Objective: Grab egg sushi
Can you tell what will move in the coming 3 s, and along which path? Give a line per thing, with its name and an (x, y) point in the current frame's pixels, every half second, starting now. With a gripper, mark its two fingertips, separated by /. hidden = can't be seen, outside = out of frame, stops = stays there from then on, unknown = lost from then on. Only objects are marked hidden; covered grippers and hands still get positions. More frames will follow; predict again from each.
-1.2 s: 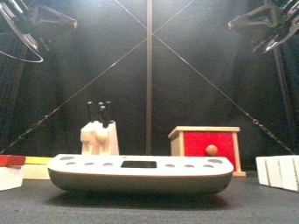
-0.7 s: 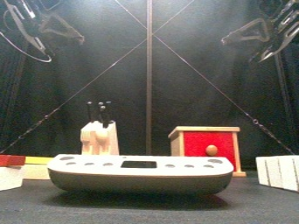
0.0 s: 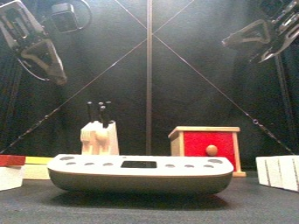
left gripper: (60, 83)/(64, 82) (47, 109)/(62, 120) (29, 154)/(48, 157) (30, 159)/(46, 162) (32, 159)/(41, 162) stops

